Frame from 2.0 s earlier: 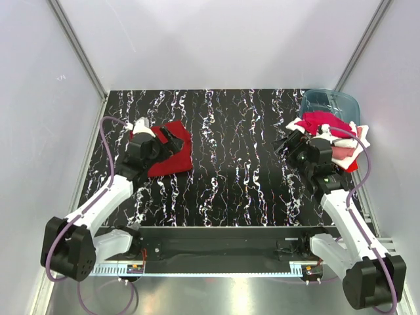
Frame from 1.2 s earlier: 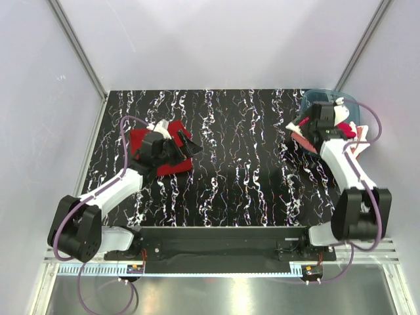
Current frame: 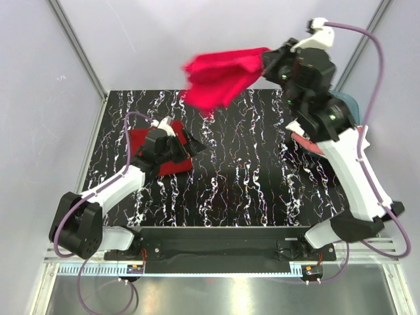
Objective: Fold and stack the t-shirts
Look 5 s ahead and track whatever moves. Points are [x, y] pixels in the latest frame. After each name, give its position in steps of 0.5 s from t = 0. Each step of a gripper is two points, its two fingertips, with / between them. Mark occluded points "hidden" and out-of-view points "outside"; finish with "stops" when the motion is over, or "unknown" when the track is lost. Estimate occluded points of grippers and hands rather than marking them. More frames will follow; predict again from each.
folded dark red t-shirt: [161, 150] [161, 150] [150, 148] [136, 146] stops
bright pink-red t-shirt: [220, 76] [238, 161] [241, 179] [241, 179] [241, 179] [242, 180] [246, 182] [254, 183] [262, 184] [266, 184] [244, 178]
robot's left gripper: [191, 154]/[206, 147] [192, 157]/[208, 150] [187, 163]/[203, 156] [154, 166]/[167, 153] [169, 154]/[185, 145] [178, 152]/[193, 144] [202, 153]/[219, 150] [223, 166]/[241, 169] [240, 174]/[256, 179] [256, 181]/[256, 181] [227, 161]/[227, 161]
robot's right gripper: [266, 54]/[266, 54] [260, 120]/[281, 124] [255, 137]/[271, 141] [241, 146]/[258, 149] [235, 171]/[249, 170] [235, 185]/[242, 183] [261, 164]/[262, 164] [265, 165]/[265, 165] [270, 164]/[270, 164] [270, 163]/[275, 164] [267, 162]/[278, 164]

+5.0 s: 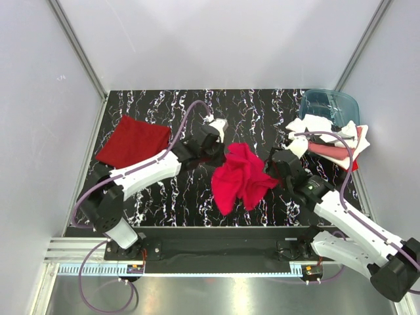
bright pink-red t-shirt: [242, 177] [219, 167] [219, 167] [219, 167] [220, 167] [223, 165] [236, 162] [237, 165] [237, 165] [237, 166] [235, 169]
robot's left gripper: [224, 160]/[224, 160] [202, 152]/[202, 152] [203, 154]/[203, 154] [204, 155]/[204, 155] [205, 155]/[205, 155] [205, 155]/[205, 155] [208, 153]/[225, 157] [220, 155]/[237, 162] [230, 154]/[230, 154] [228, 152]/[228, 152] [220, 151]/[220, 151]
robot's right gripper: [266, 162]/[279, 164] [257, 168]/[268, 171] [250, 173]/[262, 177] [247, 164]/[257, 167] [247, 169]/[249, 170] [254, 151]/[254, 151] [250, 117]/[250, 117] [248, 125]/[248, 125] [248, 128]/[248, 128] [246, 128]/[253, 129] [235, 138]/[246, 138]

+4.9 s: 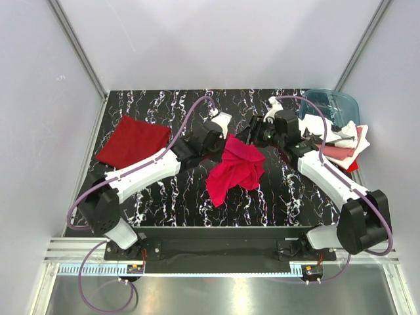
bright pink-red t-shirt: [235, 169] [232, 172] [230, 174] [229, 176] [231, 174] [235, 175] [236, 175] [238, 171] [237, 172] [236, 174] [235, 176]
robot's left gripper: [222, 151]/[222, 151] [214, 145]/[214, 145] [212, 146]/[212, 146] [208, 146]/[215, 148] [206, 150]/[216, 154] [219, 154]/[232, 162] [226, 151]/[226, 151] [220, 149]/[234, 157] [227, 149]/[245, 161] [232, 150]/[232, 150] [221, 152]/[221, 152]
robot's right gripper: [237, 137]/[246, 137] [229, 145]/[236, 142] [217, 153]/[221, 148] [221, 149]/[221, 149] [230, 141]/[230, 141] [230, 139]/[230, 139] [232, 139]/[232, 139] [245, 136]/[245, 136] [240, 136]/[240, 136] [238, 137]/[241, 138] [245, 137]/[257, 140]

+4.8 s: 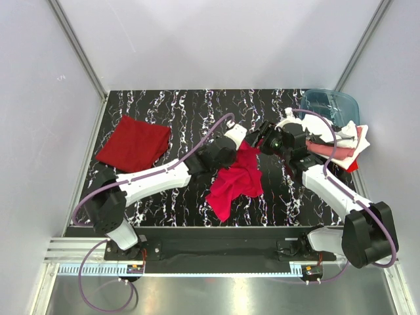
bright pink-red t-shirt: [237, 177] [231, 175] [225, 174] stops
robot's left gripper: [226, 153]/[226, 153] [214, 149]/[214, 149] [204, 142]/[204, 142] [207, 143]/[207, 143] [210, 146]/[210, 146] [210, 145]/[210, 146] [206, 145]/[211, 146] [205, 144]/[220, 149] [213, 147]/[226, 154] [215, 148]/[215, 148] [213, 146]/[213, 146]
robot's right gripper: [244, 138]/[254, 141] [243, 140]/[254, 138] [216, 159]/[225, 151] [214, 160]/[225, 149] [210, 162]/[220, 151] [220, 151]/[220, 151] [236, 138]/[236, 138] [228, 146]/[228, 146] [227, 147]/[227, 147] [227, 146]/[227, 146] [219, 156]/[228, 150]

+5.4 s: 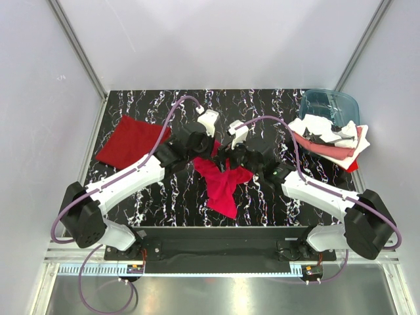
bright pink-red t-shirt: [222, 175] [222, 175] [223, 176] [224, 176] [232, 162] [243, 142] [239, 139] [245, 142] [258, 142] [255, 147] [250, 154]
robot's left gripper: [214, 147]/[214, 147] [215, 148]/[215, 148] [217, 149]/[217, 149] [216, 148]/[216, 148] [205, 145]/[221, 152] [202, 144]/[222, 154] [208, 144]/[227, 157] [228, 152]/[228, 152] [251, 176]/[251, 176] [190, 138]/[211, 140] [213, 150]/[232, 161]
robot's right gripper: [212, 159]/[226, 148] [212, 158]/[224, 149] [213, 157]/[222, 149] [220, 151]/[221, 151] [231, 137]/[231, 137] [242, 80]/[242, 80] [246, 73]/[246, 73] [256, 72]/[256, 72] [308, 76]/[308, 76] [291, 76]/[291, 76] [275, 94]/[275, 94]

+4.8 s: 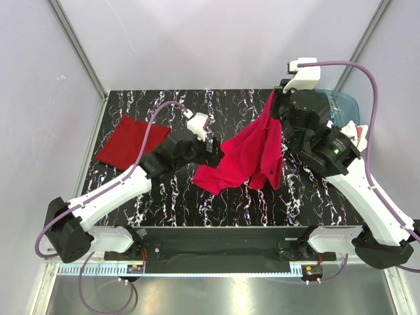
bright pink-red t-shirt: [249, 154] [254, 154] [252, 156] [251, 161] [254, 172] [250, 179] stops
robot's left gripper: [202, 147]/[222, 154] [229, 160]/[247, 173] [231, 172]/[246, 185] [226, 190]/[226, 190] [214, 168]/[221, 170] [204, 170]/[223, 182] [229, 194]/[239, 211] [230, 202]/[237, 219] [226, 204]/[231, 217] [227, 212]/[227, 212] [226, 200]/[232, 214]
robot's right gripper: [276, 91]/[276, 91] [289, 92]/[289, 92] [294, 96]/[294, 96] [291, 106]/[291, 106] [294, 106]/[294, 106] [283, 125]/[283, 125] [281, 125]/[281, 125] stops

